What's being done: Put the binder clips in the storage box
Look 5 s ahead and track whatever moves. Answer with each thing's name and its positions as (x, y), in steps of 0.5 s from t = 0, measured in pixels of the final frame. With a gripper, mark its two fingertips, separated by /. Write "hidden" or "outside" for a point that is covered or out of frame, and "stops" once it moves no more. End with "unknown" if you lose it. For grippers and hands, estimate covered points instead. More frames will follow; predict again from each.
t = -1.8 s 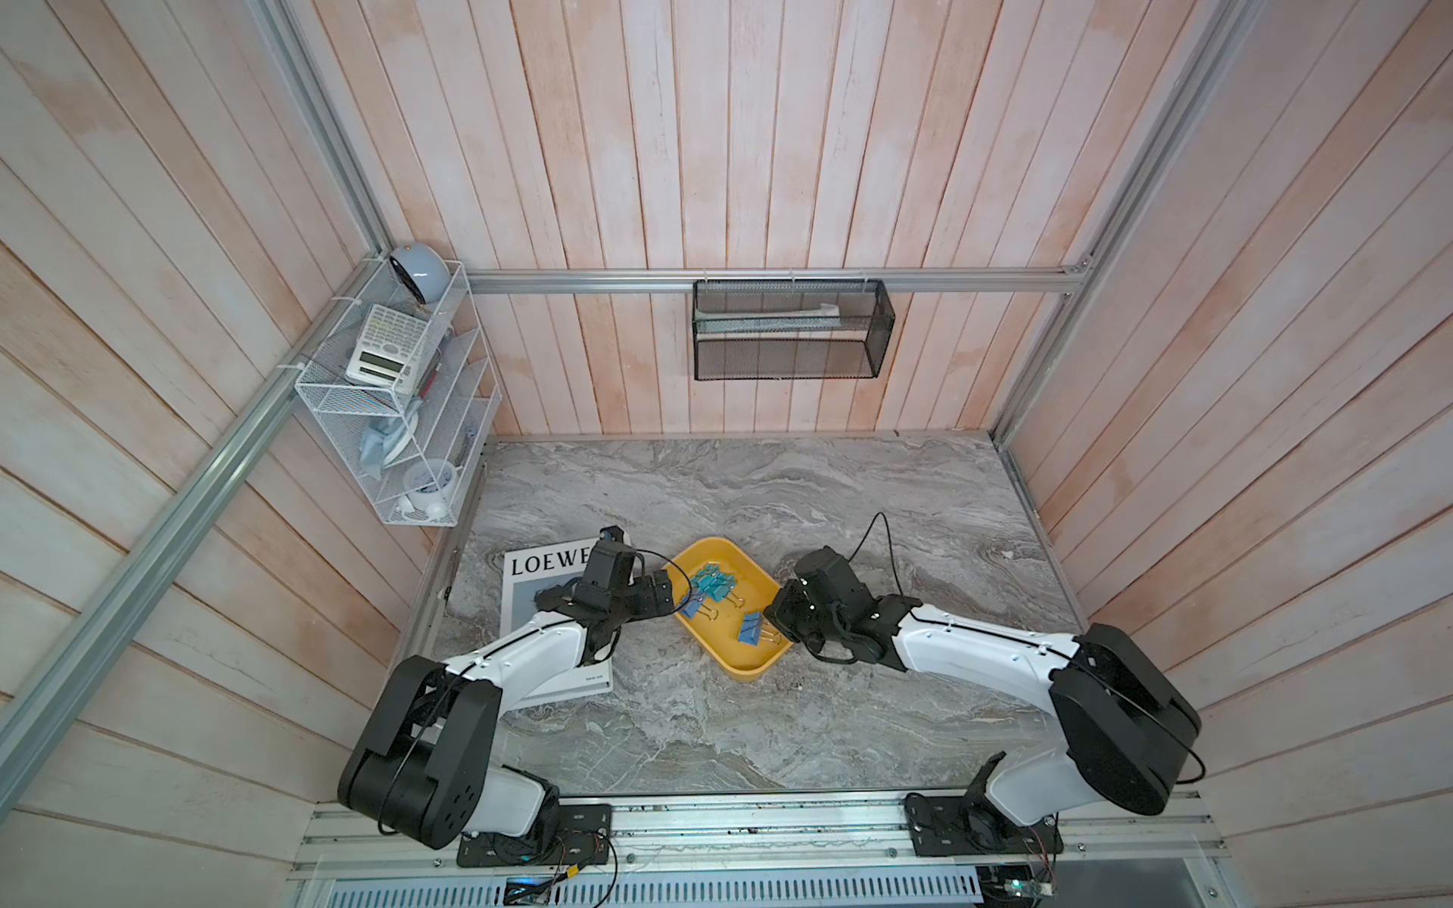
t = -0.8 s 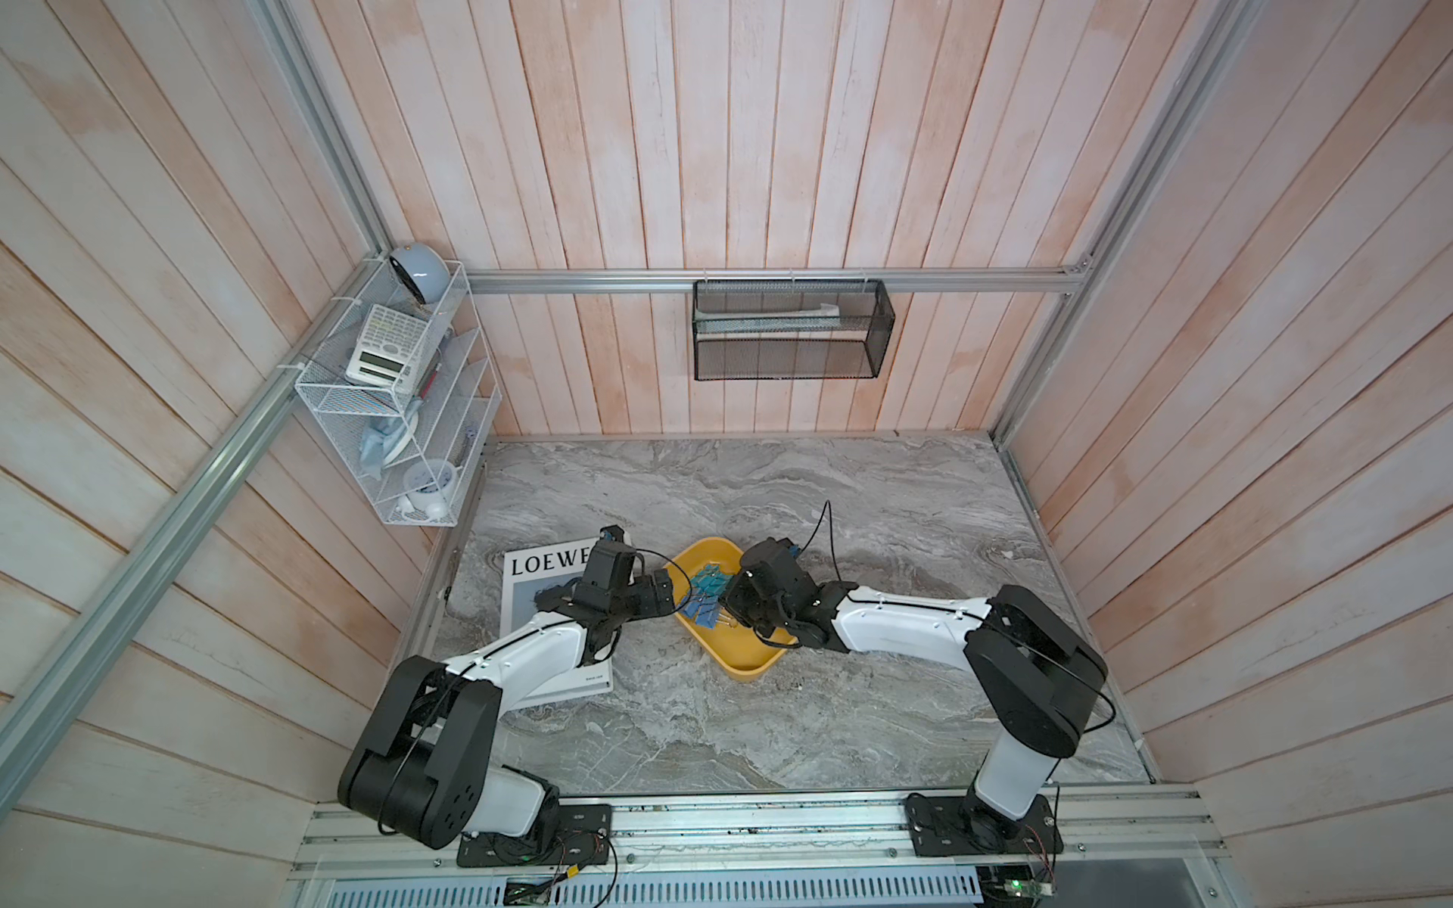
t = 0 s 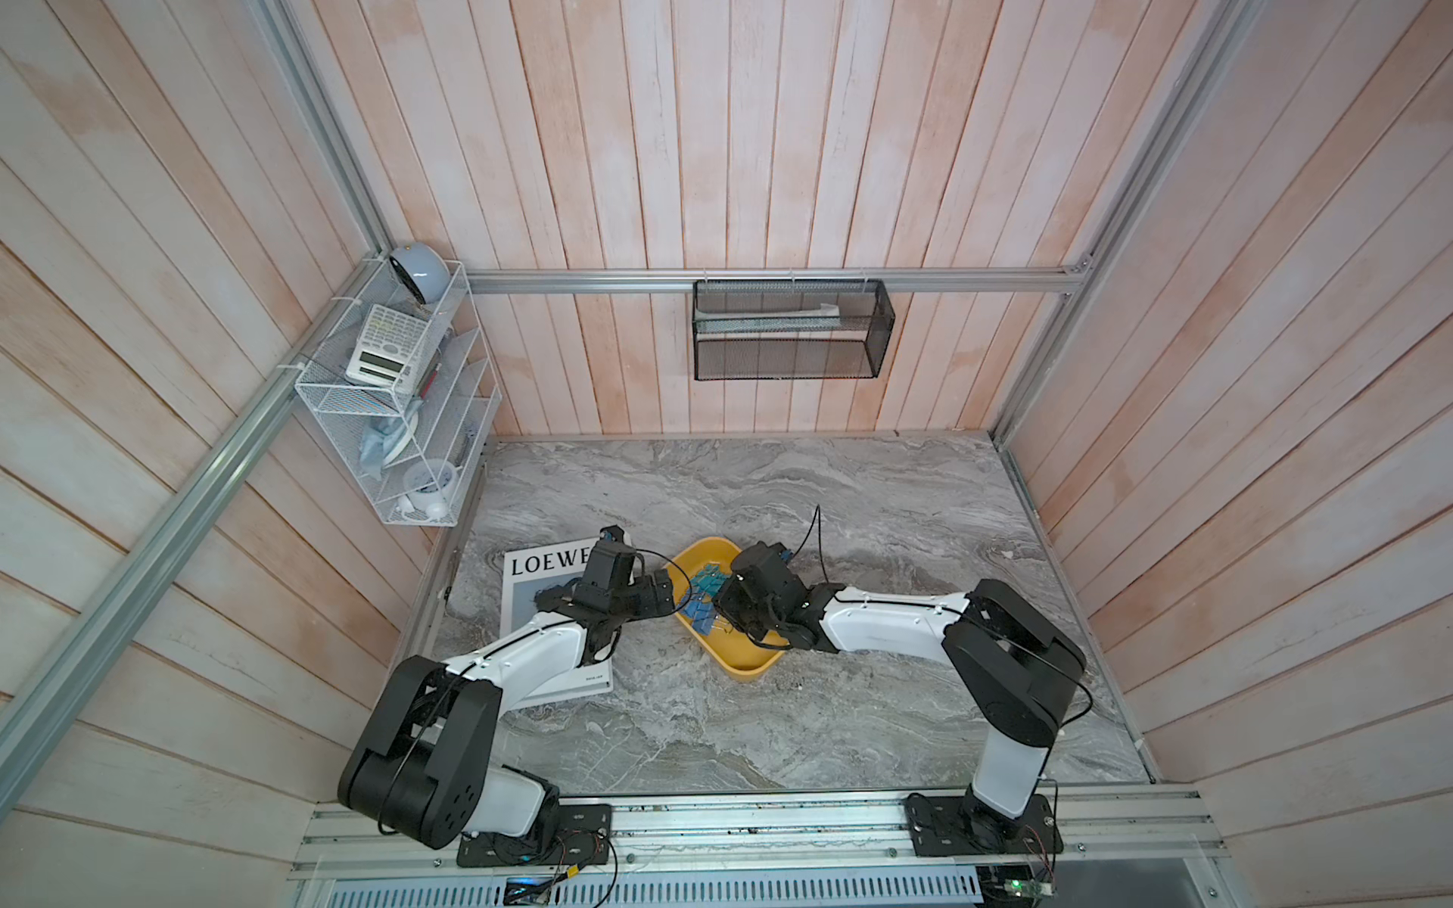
robot's right gripper: (713, 598)/(719, 603) (733, 594)/(741, 601) (838, 602)/(845, 611) (831, 603)/(835, 614) (831, 602)/(835, 612) (819, 591)/(823, 601) (815, 580)/(817, 590) (818, 580)/(821, 590) (822, 593)/(826, 603) (822, 592)/(826, 602) (818, 580)/(821, 590)

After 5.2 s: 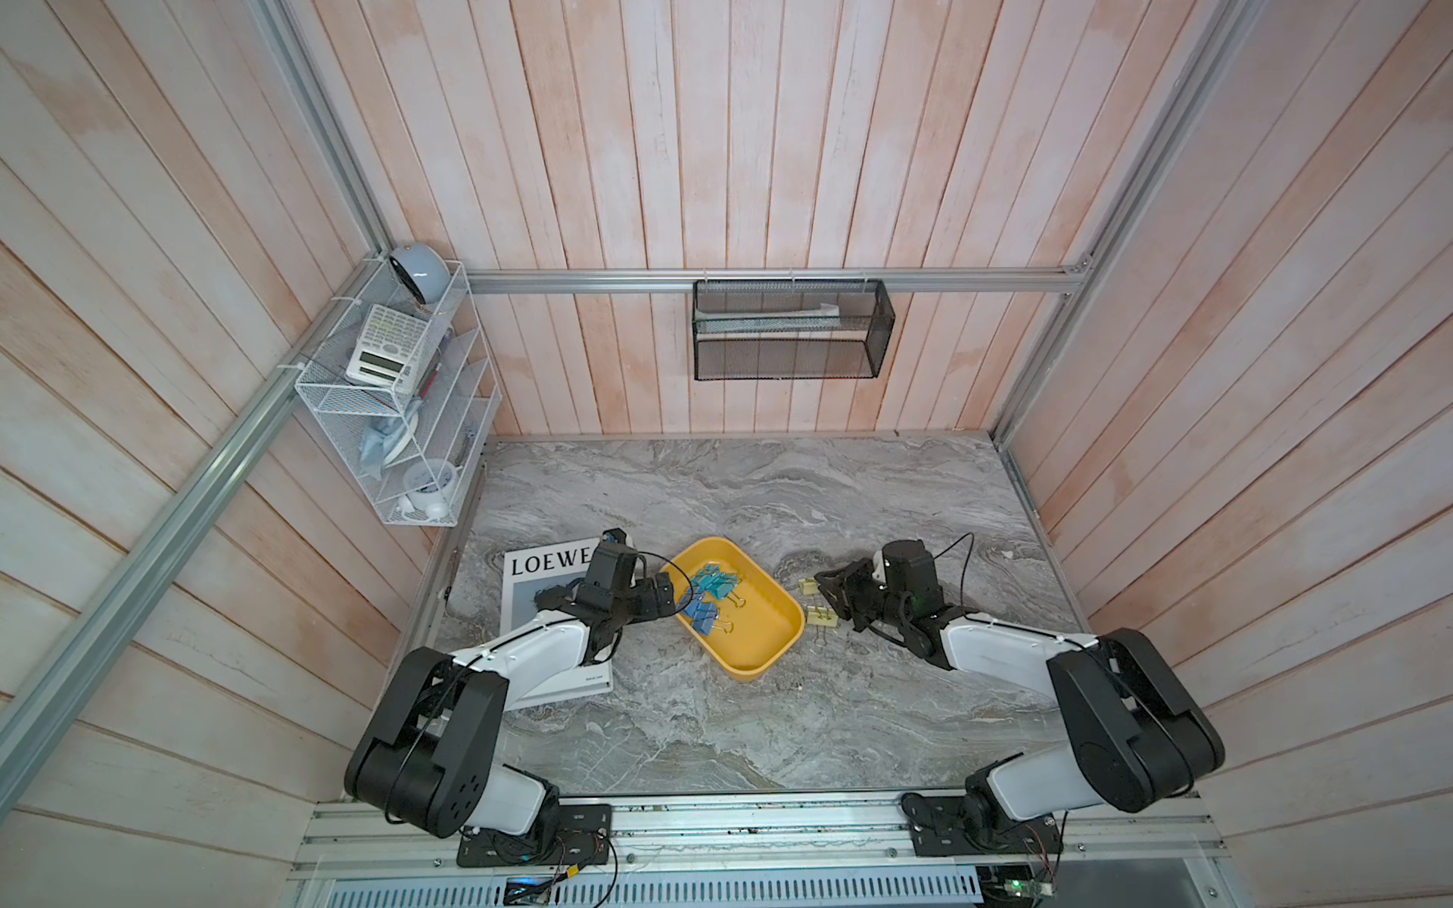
yellow binder clip: (817, 606) (817, 606) (816, 600) (802, 573) (770, 562) (739, 628) (729, 620) stops
robot's right gripper: (817, 576)/(820, 586) (815, 579)/(818, 589) (817, 581)/(820, 591) (816, 579)/(816, 580) (774, 572)/(775, 573) (751, 634)/(751, 635) (735, 624)/(736, 624) (720, 615)/(721, 615) (716, 617)/(722, 623) (735, 614)/(743, 623) (846, 608)/(854, 622)

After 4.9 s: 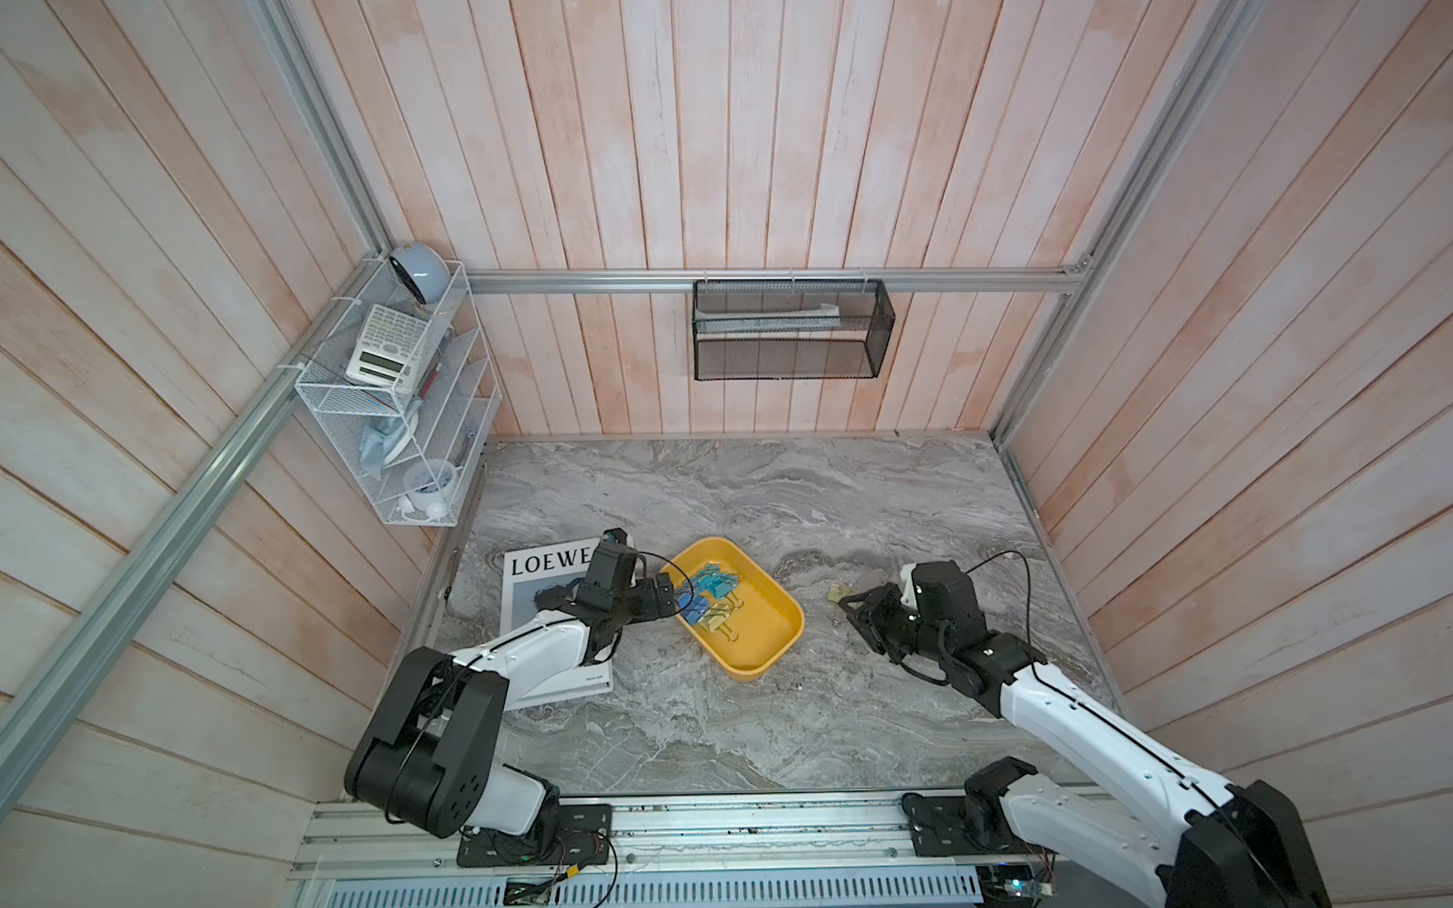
yellow binder clip: (842, 595) (842, 595) (842, 595) (840, 595) (824, 586) (780, 556) (753, 600) (741, 597) stops
robot's right gripper: (841, 602)/(848, 614) (845, 608)/(850, 623) (841, 593)/(846, 608) (837, 589)/(841, 602) (838, 591)/(838, 591) (794, 556)/(795, 557) (760, 609)/(761, 610) (749, 598)/(750, 599) (740, 596)/(741, 597) stops

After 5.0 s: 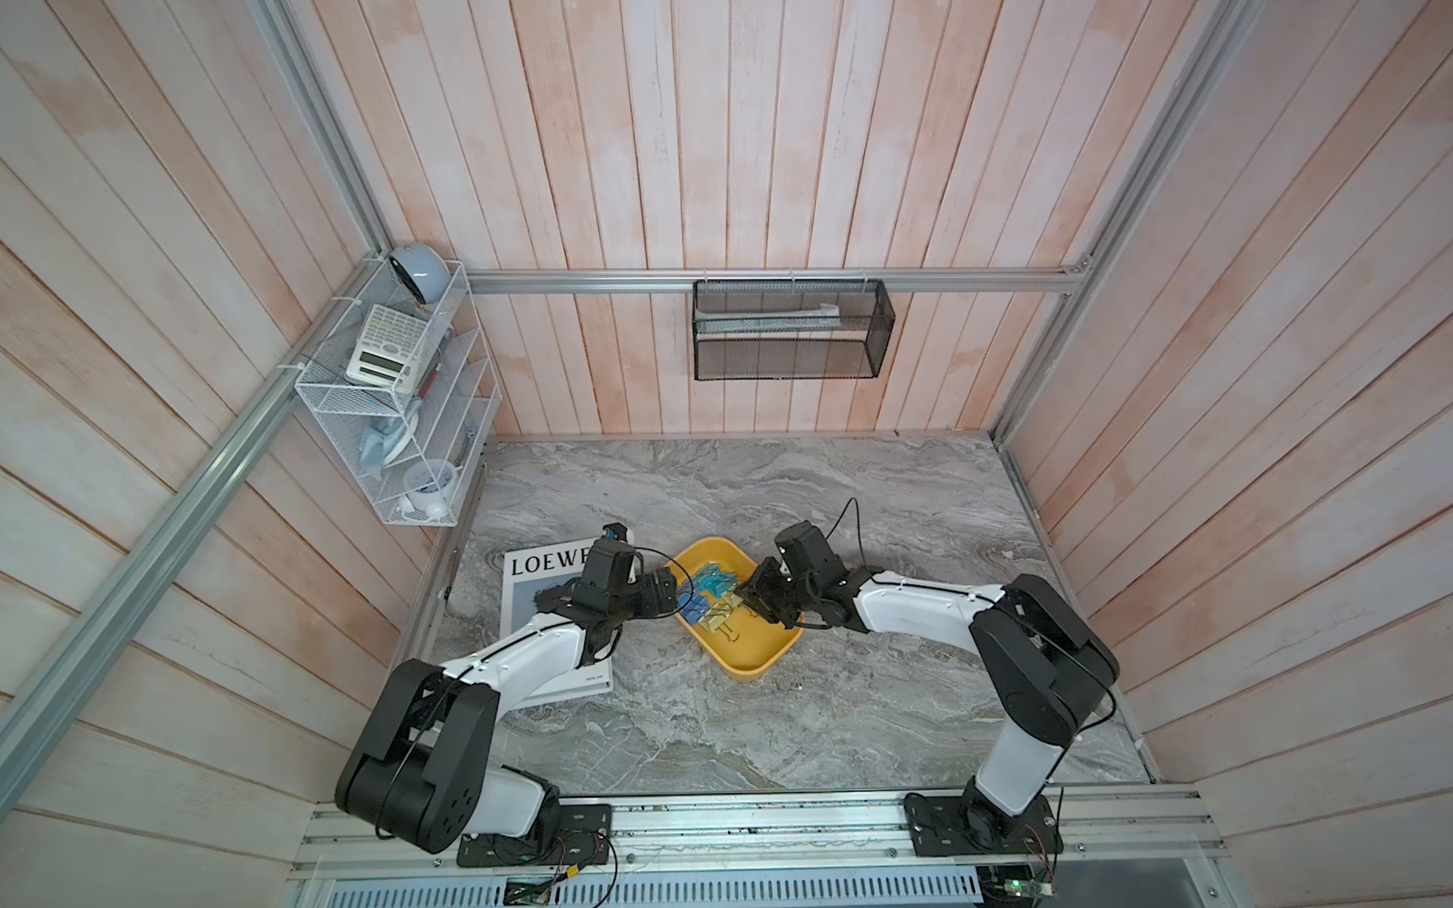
blue binder clip: (695, 611) (695, 611) (695, 611) (695, 611) (695, 609) (706, 599) (722, 592) stops
yellow binder clip: (733, 599) (740, 599) (740, 599) (740, 599) (740, 601) (751, 604) (770, 608) stops
robot's left gripper: (625, 590)/(675, 582) (618, 573)/(669, 559) (622, 602)/(664, 591) (655, 644)/(656, 644) (661, 612)/(662, 611) (673, 598)/(677, 597) (693, 597)/(698, 597) (660, 588)/(694, 583) (688, 579)/(725, 577) (691, 595)/(725, 596) (691, 598)/(725, 598)
robot's right gripper: (735, 590)/(743, 600) (754, 560)/(764, 569) (812, 598)/(817, 600) (817, 592)/(819, 592) (799, 606)/(800, 606) (796, 623)/(797, 623) (803, 630)/(804, 630) (810, 607)/(819, 609) (798, 602)/(807, 604) (799, 605)/(809, 606) (790, 617)/(800, 618)

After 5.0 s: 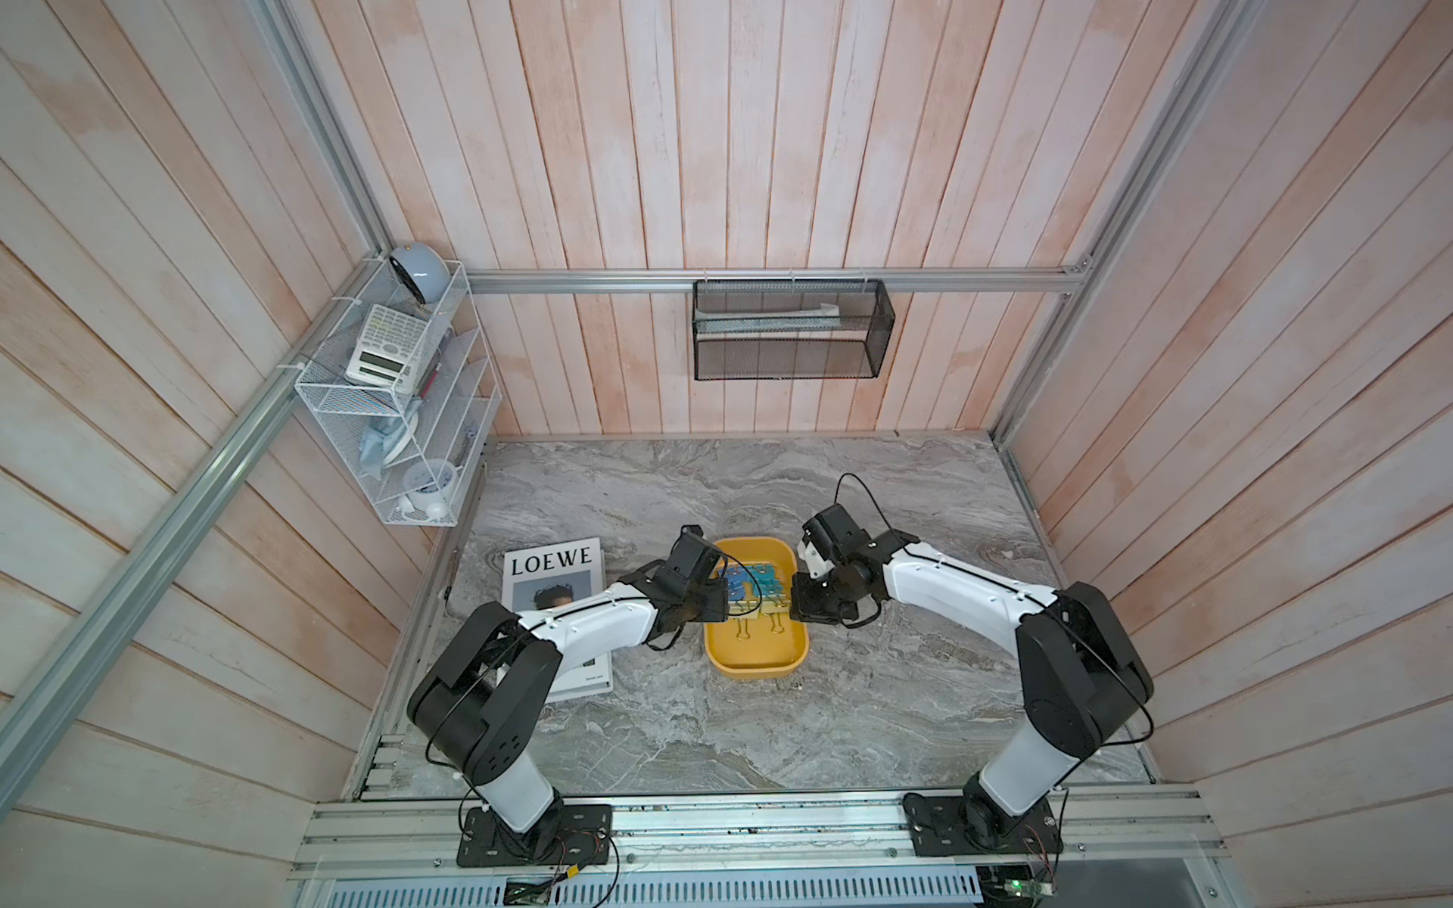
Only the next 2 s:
robot's left gripper: (691, 598)/(725, 598) (689, 594)/(726, 594) (620, 555)/(676, 548) (497, 577)/(558, 555) (506, 586)/(562, 568)
robot's right gripper: (790, 616)/(800, 617) (794, 620)/(805, 622) (852, 561)/(878, 564) (940, 545)/(1002, 558) (939, 566)/(998, 579)

